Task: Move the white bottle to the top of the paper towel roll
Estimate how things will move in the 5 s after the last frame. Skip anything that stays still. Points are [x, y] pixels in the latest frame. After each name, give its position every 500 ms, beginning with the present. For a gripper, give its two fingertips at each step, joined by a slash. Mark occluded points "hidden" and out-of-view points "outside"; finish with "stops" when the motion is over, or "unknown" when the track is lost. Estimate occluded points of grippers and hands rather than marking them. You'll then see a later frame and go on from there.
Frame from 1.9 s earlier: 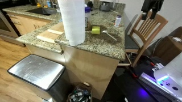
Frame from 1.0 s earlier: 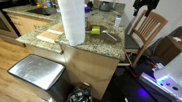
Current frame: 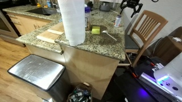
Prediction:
gripper: [131, 17]/[121, 14] [131, 14]/[121, 12] [130, 15]/[120, 12] [126, 18]/[117, 15] [126, 19]/[118, 16] [125, 20]/[118, 18] [122, 21]/[121, 20] [122, 22]/[118, 20] [125, 18]/[116, 15] [125, 13]/[117, 9] [127, 12]/[119, 8]

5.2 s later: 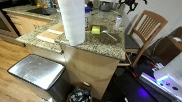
white bottle: [118, 21] [118, 21] [118, 21] [118, 21] [118, 21] [119, 21] [120, 18] [121, 14] hidden hidden hidden
gripper: [127, 14]/[119, 9] [127, 16]/[119, 11] [125, 18]/[117, 14] [124, 20]/[117, 16] [125, 21]/[117, 17] [124, 22]/[117, 19] [122, 21]/[118, 19] [128, 2]/outside outside outside outside

